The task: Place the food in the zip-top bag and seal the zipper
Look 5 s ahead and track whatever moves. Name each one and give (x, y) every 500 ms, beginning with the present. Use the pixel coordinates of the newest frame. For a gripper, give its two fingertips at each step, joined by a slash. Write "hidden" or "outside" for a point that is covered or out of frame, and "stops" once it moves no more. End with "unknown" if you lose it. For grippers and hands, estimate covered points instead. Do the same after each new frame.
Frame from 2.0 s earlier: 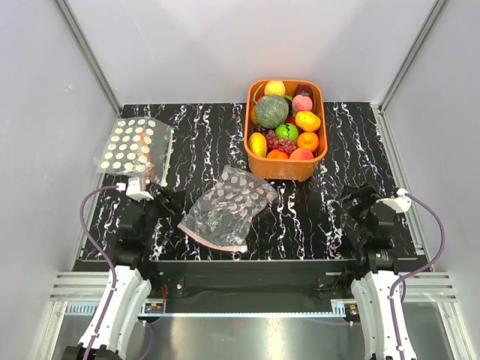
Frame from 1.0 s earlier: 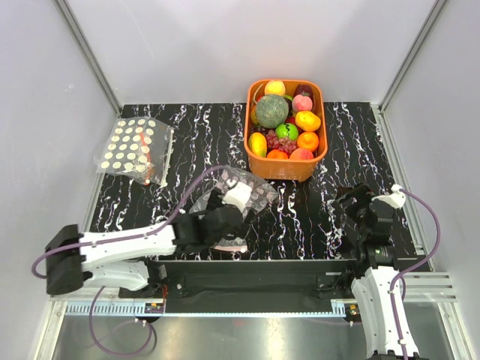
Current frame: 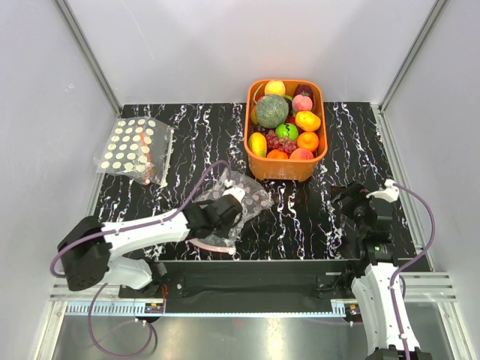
clear zip-top bag with pink dots: (229, 211) (226, 207) (238, 205) (242, 205) (245, 204) (250, 205) (256, 208) (265, 213) stops
robot's left gripper: (225, 227)/(225, 227) (230, 216)/(230, 216) (248, 207)/(248, 207) (253, 196)/(253, 196) (260, 189)/(260, 189) (264, 189)/(264, 189) (269, 192)/(269, 192) (247, 190)/(269, 196) (247, 194)/(266, 210) (265, 215)/(280, 241) (264, 209)/(281, 231)
robot's right gripper: (332, 187)/(349, 199) (285, 193)/(300, 196) (276, 194)/(291, 197) (272, 212)/(283, 208) (262, 227)/(272, 220) (266, 211)/(275, 210) (268, 208)/(275, 209) (287, 215)/(287, 215) (292, 219)/(292, 219) (290, 212)/(290, 212) (291, 216)/(291, 216)

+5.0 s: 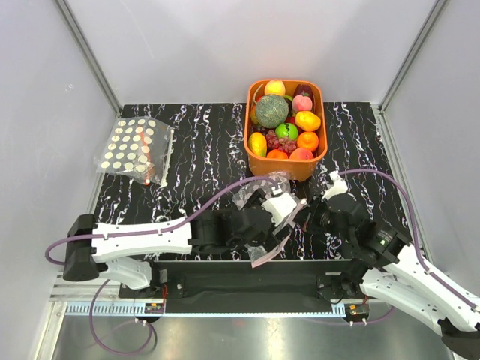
clear zip-top bag with pink dots: (268, 214) (263, 212) (263, 209) (253, 206) (214, 197) (209, 199) (215, 195) (219, 189) (216, 187) (213, 185) (213, 182)
robot's left gripper: (264, 210)/(281, 232) (271, 218)/(287, 237) (269, 216)/(276, 221) (259, 215)/(259, 215) (212, 198)/(212, 198) (221, 191)/(221, 191) (220, 186)/(220, 186) (215, 181)/(215, 181) (220, 187)/(240, 195) (222, 198)/(241, 206) (213, 192)/(220, 194)
robot's right gripper: (291, 216)/(291, 216) (288, 216)/(288, 216) (289, 211)/(289, 211) (281, 213)/(281, 213) (241, 195)/(241, 195) (224, 200)/(238, 199) (232, 201)/(235, 201) (249, 205)/(249, 205) (246, 198)/(246, 198) stops

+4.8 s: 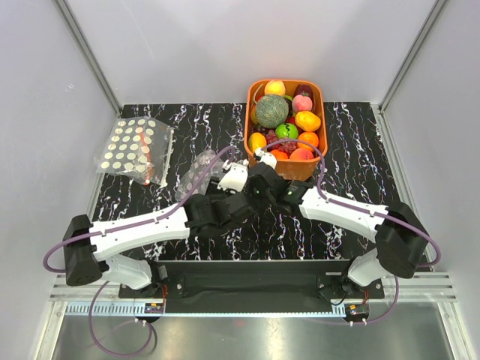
clear zip-top bag with pink dots: (212, 183) (215, 182) (220, 187) (219, 185) (223, 182) (224, 183) (224, 183) (226, 181) (229, 180) (230, 181) (226, 184)
bunch of red grapes: (281, 142) (281, 142) (281, 142) (281, 142) (280, 142) (279, 142) (279, 136) (269, 149) (257, 179) (252, 187) (246, 189)
robot's left gripper: (213, 195)/(226, 199) (209, 188)/(209, 188) (205, 190)/(205, 190) (216, 185)/(216, 185) (220, 184)/(220, 184) (221, 185)/(221, 185) (222, 185)/(222, 185) (223, 183)/(223, 183) (224, 178)/(224, 178) (228, 181)/(228, 181) (234, 190)/(234, 190)
robot's right gripper: (243, 197)/(243, 197) (245, 196)/(245, 196) (245, 200)/(254, 200) (250, 174)/(267, 174) (273, 139)/(297, 142) (269, 145)/(289, 145) (277, 142)/(283, 142) (274, 146)/(279, 145) (254, 191)/(259, 189) (252, 190)/(257, 190) (244, 185)/(249, 187)

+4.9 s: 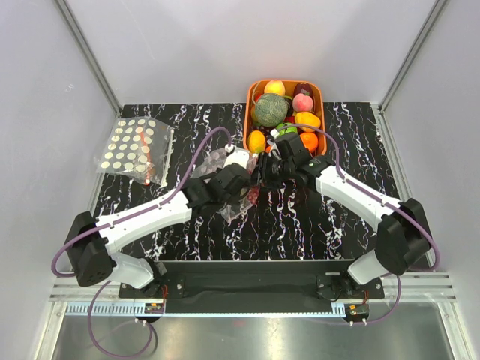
clear zip-top bag with pink dots: (226, 184) (226, 189) (225, 193) (233, 199) (233, 196) (231, 189) (230, 185) stops
bunch of red grapes: (246, 188) (244, 191) (243, 195) (242, 203) (238, 203) (233, 198) (232, 195) stops
small green toy watermelon: (286, 133) (286, 133) (286, 133) (286, 133) (286, 133) (286, 133) (285, 134) (286, 134) (290, 136) (269, 159) (251, 182)
robot's left gripper: (234, 190)/(234, 190) (240, 192)/(240, 192) (237, 187)/(237, 187) (237, 192)/(237, 192) (235, 191)/(235, 191) (226, 176)/(226, 176) (229, 174)/(229, 174) (230, 175)/(230, 175) (230, 176)/(230, 176) (231, 173)/(231, 173) (231, 172)/(231, 172)
robot's right gripper: (244, 187)/(249, 188) (240, 184)/(245, 186) (232, 190)/(250, 193) (240, 187)/(249, 188) (249, 187)/(260, 187) (271, 169)/(279, 170) (276, 135)/(300, 139) (277, 130)/(299, 134) (281, 133)/(302, 136) (270, 152)/(290, 151) (246, 186)/(264, 182)

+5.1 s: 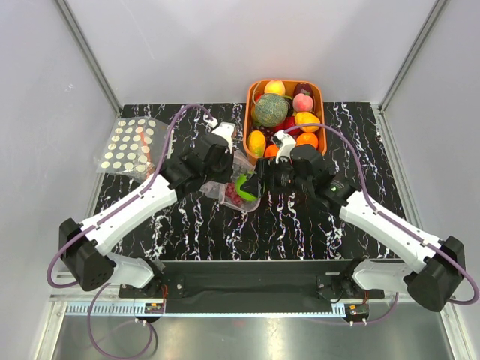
clear zip-top bag with pink dots: (232, 183) (227, 181) (224, 181) (223, 182) stops
small green toy watermelon: (247, 187) (234, 181) (223, 175) (218, 173) (218, 174) (218, 174) (217, 174) (217, 175) (217, 175) hidden hidden
yellow-green mango: (257, 143) (257, 143) (257, 143) (259, 143) (264, 142) (269, 142) (264, 155) (247, 174) (230, 189) (226, 185) (223, 181)
robot's left gripper: (232, 171)/(232, 171) (232, 170)/(232, 170) (223, 171)/(223, 171) (222, 173)/(222, 173) (222, 174)/(222, 174) (221, 172)/(221, 172) (223, 170)/(223, 170) (226, 172)/(226, 172) (224, 169)/(224, 169) (221, 168)/(221, 168) (220, 170)/(220, 170)
robot's right gripper: (243, 187)/(260, 182) (237, 183)/(258, 179) (252, 152)/(273, 150) (255, 134)/(274, 135) (251, 141)/(265, 143) (260, 136)/(274, 137) (256, 165)/(269, 161) (234, 176)/(245, 173) (229, 175)/(249, 170) (264, 138)/(286, 139) (292, 132)/(315, 128)

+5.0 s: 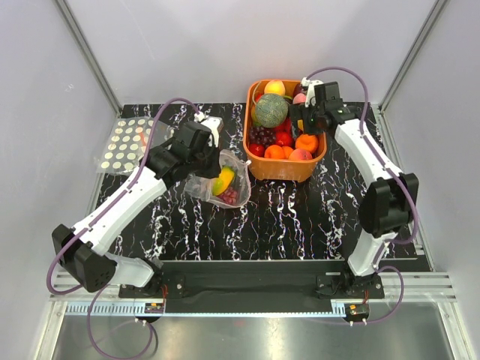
yellow-orange lemon-shaped fruit: (307, 121) (306, 123) (304, 124) (299, 128) (297, 130) (277, 132) (235, 174) (222, 196) stops
robot's right gripper: (292, 133)/(314, 128) (295, 130)/(315, 119) (290, 131)/(308, 117) (286, 135)/(303, 122) (284, 140)/(296, 131) (271, 141)/(284, 130) (228, 186)/(238, 171) (219, 195)/(234, 176) (245, 162)/(267, 149) (291, 113)/(315, 114) (294, 98)/(316, 103)

